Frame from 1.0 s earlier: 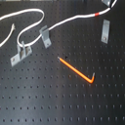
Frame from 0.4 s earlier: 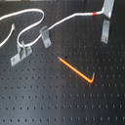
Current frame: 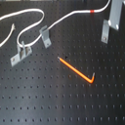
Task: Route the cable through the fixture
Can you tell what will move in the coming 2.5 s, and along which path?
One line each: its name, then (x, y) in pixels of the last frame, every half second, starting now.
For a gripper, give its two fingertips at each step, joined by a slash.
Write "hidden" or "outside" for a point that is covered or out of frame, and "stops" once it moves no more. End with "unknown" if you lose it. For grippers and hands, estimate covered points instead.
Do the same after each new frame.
white cable with red marker: (52, 25) (52, 23) (52, 21) (52, 20) stops
metal robot gripper: (110, 25)/(118, 30) (101, 39)/(109, 43) (94, 49)/(102, 52) (89, 53)/(97, 57) (83, 55)/(90, 59) (92, 62)/(100, 65)

